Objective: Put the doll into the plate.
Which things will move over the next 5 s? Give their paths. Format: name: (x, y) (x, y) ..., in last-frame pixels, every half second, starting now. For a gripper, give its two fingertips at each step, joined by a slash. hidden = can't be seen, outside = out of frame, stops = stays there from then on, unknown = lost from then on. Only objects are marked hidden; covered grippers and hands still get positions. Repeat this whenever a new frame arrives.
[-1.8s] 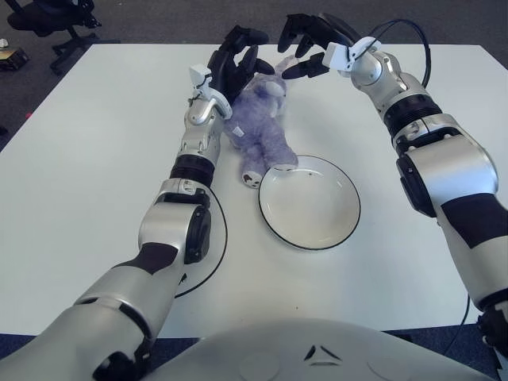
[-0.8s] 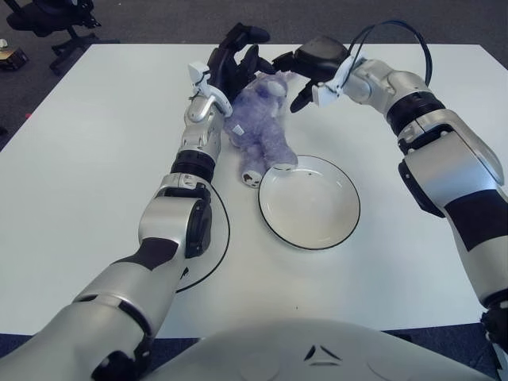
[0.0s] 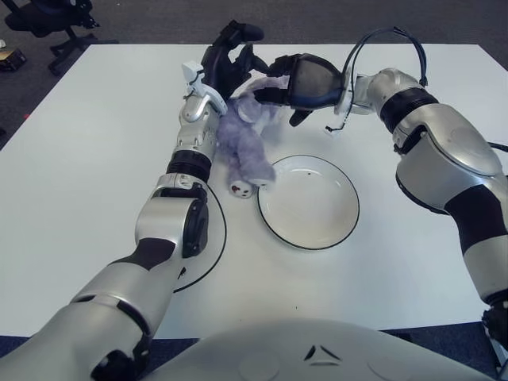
purple plush rabbit doll: (249, 132) (234, 143) (231, 141) (224, 141) (217, 141) (226, 141) (226, 141) (226, 141) (227, 141) (231, 142) (237, 144)
left gripper: (249, 45)/(263, 34) (243, 42)/(259, 28) (238, 40)/(254, 27) (225, 40)/(238, 28) (211, 40)/(221, 29) (223, 44)/(234, 23) (224, 44)/(236, 22) (219, 40)/(232, 21) (217, 37)/(229, 17) (215, 35)/(227, 14) (214, 35)/(225, 12)
right gripper: (291, 124)/(254, 94) (279, 128)/(235, 103) (269, 126)/(222, 97) (256, 133)/(211, 99) (243, 139)/(200, 101) (256, 131)/(235, 91) (255, 132)/(236, 90) (257, 134)/(237, 89) (259, 136)/(238, 89) (263, 133)/(242, 93) (268, 127)/(248, 98)

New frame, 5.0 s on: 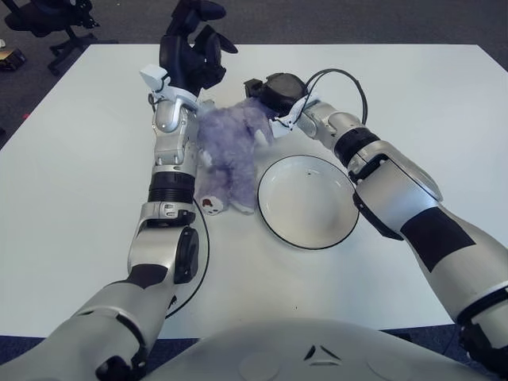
purple plush rabbit doll: (237, 144) (237, 144) (239, 143) (241, 140) (246, 138) (252, 139) (260, 137) (268, 135) (269, 134) (268, 137) (268, 142)
left gripper: (214, 35)/(225, 12) (191, 49)/(203, 15) (160, 64)/(168, 20) (136, 86)/(138, 38) (119, 95)/(114, 51) (132, 101)/(122, 58) (152, 112)/(139, 68) (171, 123)/(156, 79) (185, 123)/(171, 80) (200, 124)/(187, 81) (211, 126)/(204, 77)
right gripper: (268, 127)/(248, 98) (271, 125)/(252, 96) (273, 123)/(255, 95) (277, 123)/(262, 95) (283, 124)/(268, 94) (291, 122)/(273, 94) (299, 115)/(278, 89) (308, 108)/(283, 84) (306, 109)/(284, 83) (304, 117)/(285, 87) (304, 124)/(286, 95)

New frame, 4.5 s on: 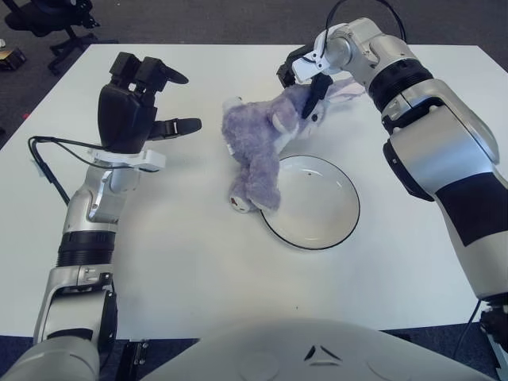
purple plush rabbit doll: (268, 137) (268, 142) (268, 146) (268, 150) (267, 151) (265, 150) stops
left gripper: (200, 124)/(187, 81) (211, 126)/(204, 77) (221, 128)/(221, 73) (230, 131)/(236, 71) (233, 138)/(240, 79) (224, 159)/(246, 98) (204, 167)/(242, 108) (199, 165)/(241, 109) (199, 162)/(241, 108) (206, 158)/(247, 109) (219, 152)/(255, 111)
right gripper: (304, 117)/(285, 87) (304, 124)/(286, 95) (305, 130)/(286, 103) (305, 137)/(286, 110) (305, 141)/(286, 114) (304, 139)/(286, 112) (302, 137)/(286, 110) (301, 137)/(285, 109) stops

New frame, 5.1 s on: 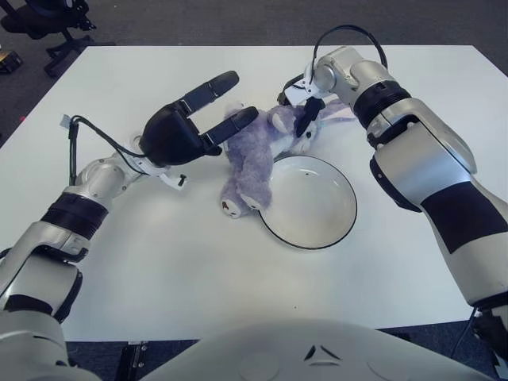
purple plush rabbit doll: (264, 148) (264, 148) (266, 148) (267, 149) (267, 149) (268, 149) (269, 150) (270, 150) (268, 149) (267, 148) (261, 137)
left gripper: (221, 151)/(257, 111) (231, 156)/(264, 116) (235, 159)/(266, 119) (239, 162)/(269, 122) (240, 161)/(272, 122) (241, 164)/(276, 127) (241, 168)/(278, 130) (240, 172)/(280, 133) (238, 173)/(273, 129) (236, 173)/(267, 125) (240, 164)/(253, 117)
right gripper: (298, 136)/(284, 107) (299, 137)/(284, 108) (300, 137)/(284, 109) (300, 137)/(284, 110) (300, 137)/(284, 109) (302, 135)/(285, 109) (303, 133)/(286, 109) (303, 131)/(287, 109) (296, 127)/(286, 106) (290, 122)/(286, 102) (277, 94)/(275, 87)

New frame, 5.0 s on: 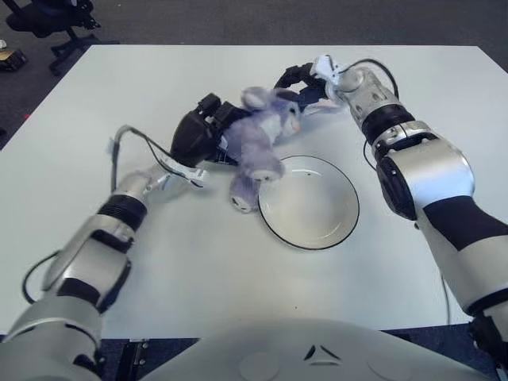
purple plush rabbit doll: (261, 137) (252, 131) (251, 127) (248, 122) (241, 109) (233, 97) (234, 105) (233, 107) (232, 106) (233, 105) (237, 103)
left gripper: (240, 164)/(253, 117) (237, 159)/(240, 114) (235, 155)/(235, 111) (233, 152)/(230, 107) (224, 141)/(215, 96) (206, 141)/(193, 92) (212, 145)/(189, 102) (214, 139)/(191, 106) (214, 131)/(195, 108) (212, 126)/(196, 108) (215, 122)/(201, 105)
right gripper: (277, 94)/(275, 87) (289, 100)/(277, 76) (297, 77)/(289, 51) (307, 60)/(301, 33) (314, 50)/(310, 21) (326, 36)/(316, 12) (331, 25)/(321, 16) (328, 38)/(320, 22) (323, 56)/(317, 27) (317, 83)/(302, 49) (311, 110)/(287, 70)

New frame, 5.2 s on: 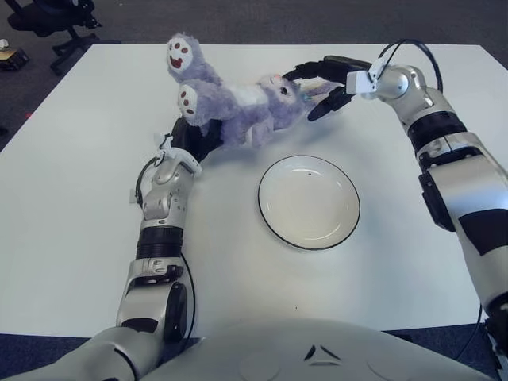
purple plush rabbit doll: (240, 102) (242, 102) (245, 99) (248, 95) (250, 93) (251, 87) (251, 84) (253, 82) stops
left gripper: (217, 121)/(204, 103) (220, 118)/(207, 100) (225, 114)/(212, 96) (229, 110)/(216, 91) (232, 105)/(218, 88) (234, 98)/(221, 84) (236, 95)/(222, 82) (238, 94)/(223, 82) stops
right gripper: (309, 119)/(283, 77) (305, 131)/(283, 83) (304, 133)/(283, 83) (302, 136)/(283, 83) (299, 135)/(281, 80) (287, 133)/(276, 74) (282, 128)/(276, 64) (278, 127)/(277, 62) (275, 125)/(279, 60) (275, 125)/(280, 63) (278, 124)/(285, 71)

